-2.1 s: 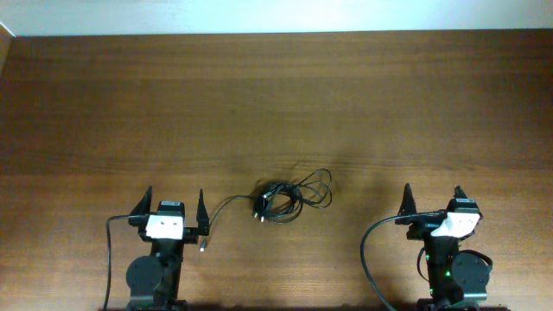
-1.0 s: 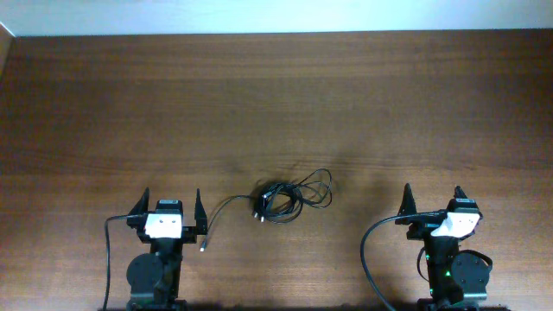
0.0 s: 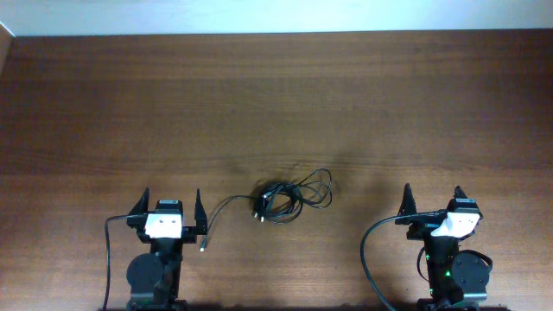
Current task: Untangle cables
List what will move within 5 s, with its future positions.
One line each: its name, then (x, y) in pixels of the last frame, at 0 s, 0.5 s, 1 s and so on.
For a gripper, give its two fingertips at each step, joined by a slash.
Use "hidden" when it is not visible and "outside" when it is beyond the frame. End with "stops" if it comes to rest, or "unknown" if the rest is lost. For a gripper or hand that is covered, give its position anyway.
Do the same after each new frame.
robot's left gripper: (149, 190)/(196, 191) (149, 190)/(196, 191) (148, 190)/(195, 190) (149, 191)/(195, 189) (149, 191)/(195, 189) (150, 191)/(195, 189) (151, 191)/(196, 190) (151, 191)/(197, 190) (160, 188)/(205, 190) (151, 172)/(202, 181) (180, 147)/(222, 151)

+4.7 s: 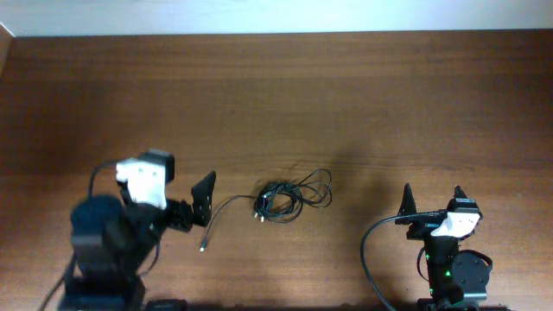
robot's left gripper: (161, 162)/(210, 173) (201, 152)/(212, 152) (213, 165)/(213, 165) (196, 163)/(205, 162) (179, 163)/(219, 157) (179, 163)/(219, 157) (188, 163)/(222, 158) (189, 163)/(220, 159) (203, 151)/(206, 151) (244, 169)/(253, 170) (262, 192)/(283, 197)

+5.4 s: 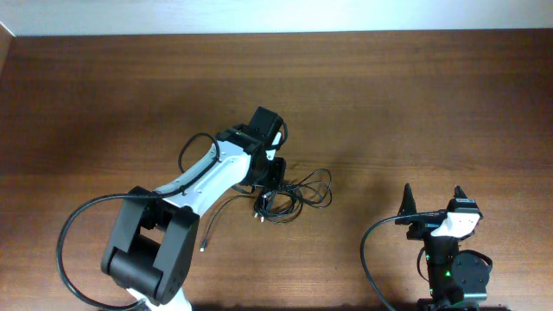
robot's left gripper: (259, 180)/(280, 182) (254, 197)/(265, 198) (257, 200)/(269, 202) (258, 198)/(271, 200) (262, 191)/(274, 193) (267, 193)/(267, 193) (264, 197)/(267, 197) (268, 192)/(269, 192) stops

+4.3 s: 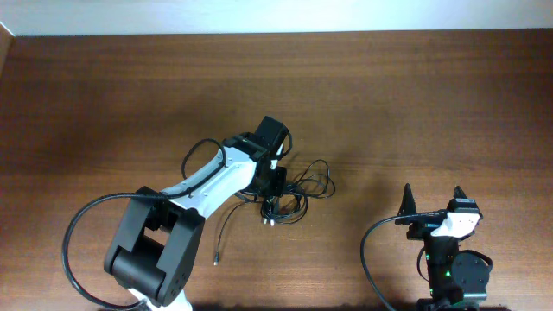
tangled black cable bundle: (288, 200) (287, 197) (285, 194) (282, 183) (283, 183) (292, 189) (289, 188) (287, 188) (285, 189) (286, 191) (290, 195)
robot's left gripper: (268, 190)/(270, 191) (268, 190)/(271, 191) (268, 191)/(268, 191) (263, 173)/(273, 175) (263, 177)/(263, 177) (283, 169)/(283, 169) (273, 170)/(273, 170) (265, 173)/(265, 173) (258, 176)/(263, 176) (262, 197)/(269, 197) (273, 194)/(273, 194)
robot's right gripper: (408, 185)/(454, 188) (408, 185)/(454, 188) (408, 185)/(454, 188) (408, 185)/(454, 188) (405, 186)/(451, 187) (388, 195)/(431, 181) (360, 176)/(374, 173) (310, 173)/(322, 177) (282, 166)/(294, 172) (284, 172)/(294, 178) (286, 184)/(293, 188)

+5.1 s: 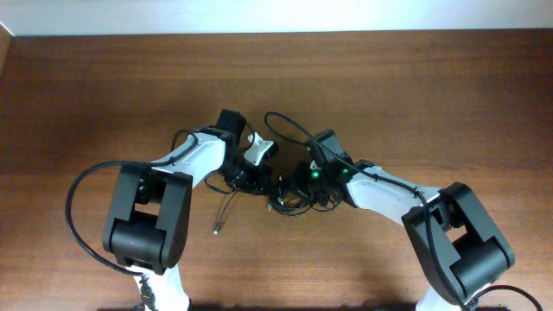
robot's right gripper: (285, 186)/(292, 190) (281, 179)/(288, 185) (277, 180)/(282, 183) (296, 172)/(297, 172) (324, 188)/(326, 188) (311, 163)/(329, 166) (307, 168)/(317, 173) (292, 170)/(302, 178) (291, 168)/(298, 178) (287, 173)/(292, 181) (288, 177)/(295, 187)

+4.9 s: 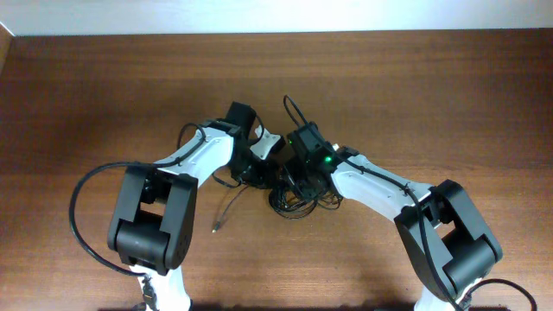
tangled black cable bundle: (294, 196) (296, 196) (298, 197) (301, 199) (304, 201) (308, 203) (307, 201) (303, 195) (296, 187) stops
robot's left gripper: (276, 186)/(276, 186) (274, 188)/(274, 188) (274, 188)/(274, 188) (268, 183)/(268, 183) (274, 173)/(278, 173) (281, 187)/(290, 188) (283, 190)/(288, 190) (282, 190)/(282, 190) (272, 185)/(272, 185) stops
robot's right gripper: (286, 176)/(292, 186) (293, 181)/(296, 185) (308, 173)/(308, 174) (348, 199)/(348, 199) (346, 201)/(353, 202) (328, 180)/(342, 180) (316, 189)/(329, 186) (312, 181)/(313, 181) (332, 179)/(332, 179) (356, 178)/(361, 178) (306, 156)/(312, 154)

